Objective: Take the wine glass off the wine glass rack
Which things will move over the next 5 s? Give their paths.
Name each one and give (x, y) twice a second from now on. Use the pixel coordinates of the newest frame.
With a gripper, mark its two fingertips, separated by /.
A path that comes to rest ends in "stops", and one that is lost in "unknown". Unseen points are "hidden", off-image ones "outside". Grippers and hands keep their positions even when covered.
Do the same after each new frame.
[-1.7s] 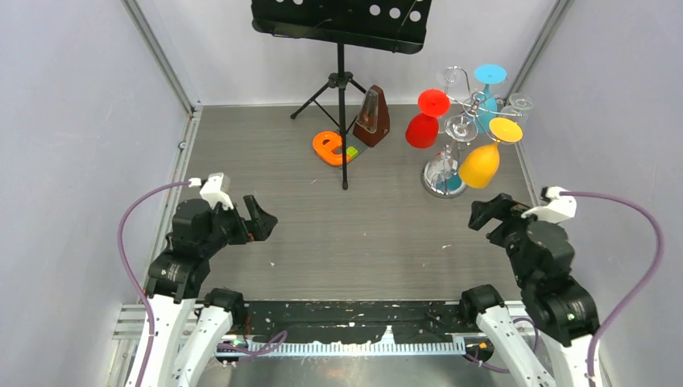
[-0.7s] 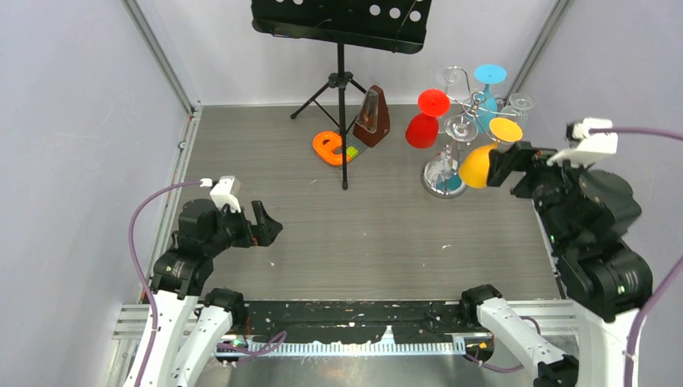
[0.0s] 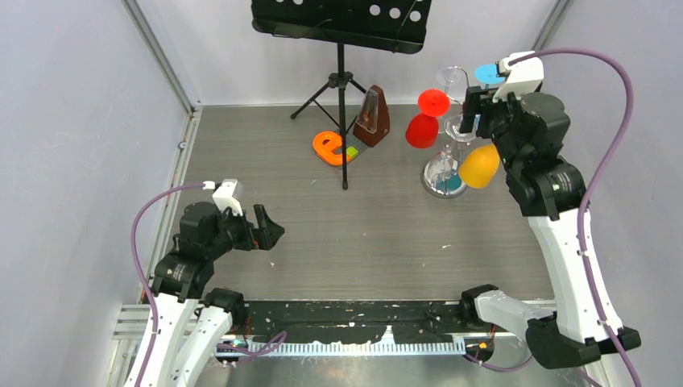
robot's right gripper: (468, 104)/(503, 100) (472, 91)/(499, 89) (472, 91)/(494, 90) (470, 90)/(490, 90) (472, 92)/(486, 92) (471, 93)/(484, 93) (471, 94)/(483, 94) (472, 94)/(483, 95) (475, 92)/(486, 96) (473, 92)/(484, 94) (464, 97)/(484, 96)

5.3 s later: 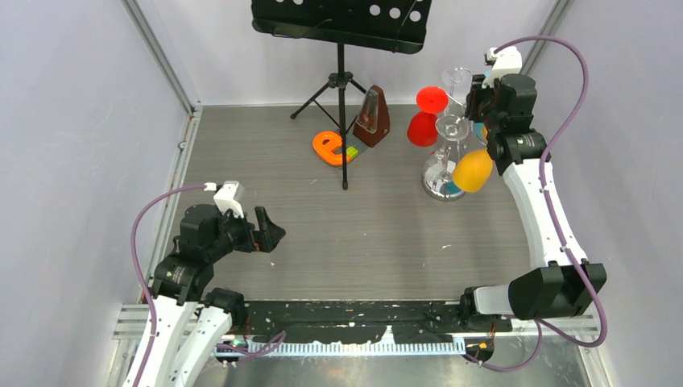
red wine glass: (426, 118) (433, 111) (443, 106) (450, 104) stops
yellow wine glass: (480, 160) (473, 163) (461, 163) (450, 159) (450, 159) (450, 159) (450, 159) (450, 159) (449, 158) stops
blue wine glass: (490, 109) hidden hidden (516, 132) (511, 143) (509, 149) stops
clear wine glass: (443, 151) (439, 146) (434, 139) (431, 132) stops
clear wine glass: (454, 97) (464, 99) (472, 99) hidden (487, 122) stops
robot's right gripper: (470, 98)/(480, 97) (473, 98)/(483, 98) (482, 101)/(490, 104) (483, 102)/(489, 104) (480, 91)/(503, 94) (488, 71)/(512, 75) (482, 90)/(496, 93) (482, 97)/(491, 98) (481, 104)/(485, 104) stops

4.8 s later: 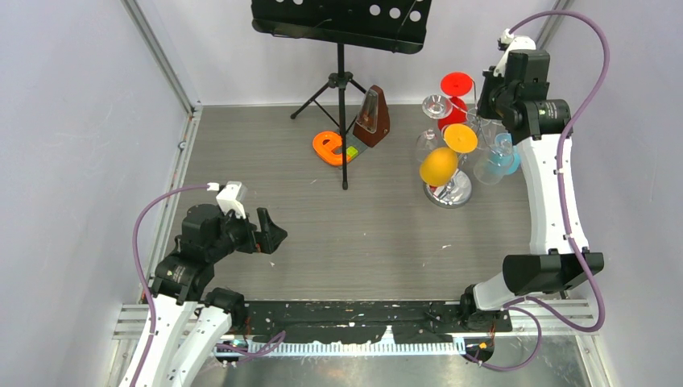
chrome wine glass rack: (462, 151) (461, 151) (459, 152) (454, 152) (441, 151) (413, 160) (387, 170) (379, 174) (372, 178) stops
clear ribbed wine glass: (493, 164) (490, 169) (488, 174) (485, 173) (474, 172) (453, 180) (431, 189) (423, 190) (415, 191) (408, 192) (408, 189)
red wine glass: (454, 103) (450, 105) (447, 108) (443, 106) (424, 109) (391, 123) (361, 136) (351, 141) (342, 146) (334, 150) (334, 147)
yellow wine glass: (446, 156) (442, 164) (438, 172) (436, 167) (423, 173) (403, 187) (382, 204) (375, 207) (369, 210) (364, 211) (362, 208)
blue wine glass: (509, 151) (508, 153) (507, 155) (504, 154) (488, 148) (462, 152) (434, 158) (424, 159) (415, 160) (408, 160) (409, 154)
clear wine glass: (430, 129) (425, 134) (421, 139) (422, 136) (403, 142) (376, 159) (351, 177) (343, 182) (335, 187) (329, 191) (332, 185)
clear wine glass: (488, 124) (485, 127) (482, 130) (479, 128) (462, 126) (429, 132) (396, 139) (385, 142) (375, 145) (367, 147) (370, 139)
robot's right gripper: (481, 104)/(482, 104) (478, 107)/(479, 107) (475, 113)/(476, 113) (473, 110)/(474, 110) (455, 110)/(455, 110) (425, 123)/(425, 123) (399, 135)/(400, 134) (380, 143)/(380, 143) (370, 149)/(370, 148) (368, 146)/(369, 146) (362, 126)/(371, 121)

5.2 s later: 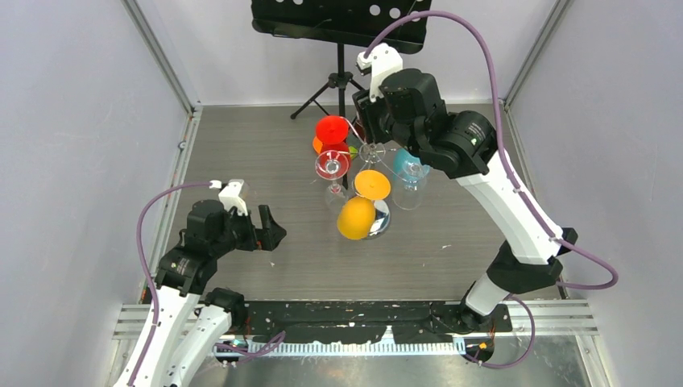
clear ribbed wine glass: (408, 187) (408, 186) (408, 186) (408, 185) (408, 185) (412, 184) (416, 184) (417, 185) (417, 180) stops
robot's right gripper: (363, 119)/(379, 111) (413, 117)/(439, 108) (431, 135)/(458, 132) (423, 156)/(444, 158) (416, 160)/(433, 164) (413, 161)/(426, 165) (413, 162)/(422, 165) (410, 162)/(419, 165) (411, 163)/(416, 165) (414, 164)/(415, 165) (418, 168)/(419, 168)

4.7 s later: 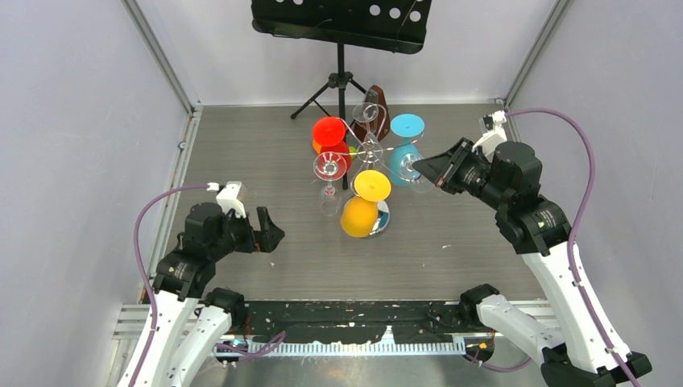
clear ribbed wine glass: (417, 174) (419, 177) (418, 180) (417, 182) (416, 185) (414, 188) (411, 189) (407, 184) (406, 178) (411, 172) (428, 173)
red wine glass: (333, 145) (339, 144) (342, 143) stops
blue wine glass: (406, 149) (412, 152) (415, 154) stops
clear wine glass: (369, 133) (376, 133) (380, 133) stops
robot's right gripper: (416, 166)/(417, 166) (419, 170)/(420, 170) (421, 174)/(422, 175) (420, 175)/(420, 176) (420, 173)/(420, 173) (423, 178)/(423, 179) (419, 181)/(419, 182) (415, 179)/(415, 180) (412, 165)/(413, 166) (419, 158)/(419, 159) (434, 162)/(434, 162)

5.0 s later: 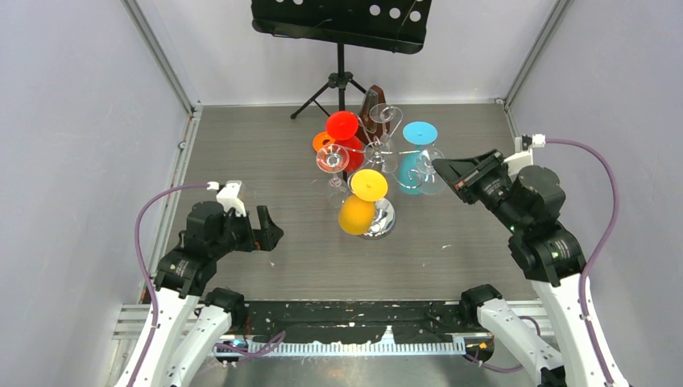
clear ribbed wine glass: (429, 173) (442, 195) (427, 221) (408, 236) (388, 249) (362, 248) (340, 244) (317, 240) (304, 237) (302, 234) (300, 232)
robot's left gripper: (252, 229)/(282, 231) (252, 229)/(282, 231) (255, 237)/(283, 240) (271, 250)/(293, 254) (282, 255)/(298, 256) (287, 261)/(299, 260) (293, 264)/(300, 261) (295, 263)/(299, 261) (299, 258)/(300, 255) (300, 255)/(300, 252) (300, 252)/(300, 251)
robot's right gripper: (435, 163)/(435, 164) (449, 191)/(450, 191) (430, 220)/(431, 220) (420, 236)/(420, 236) (398, 257)/(399, 256) (364, 267)/(364, 266) (338, 276)/(338, 275) (318, 269)/(318, 267) (306, 271)/(307, 269) (299, 270)/(299, 268) (299, 262)/(299, 261)

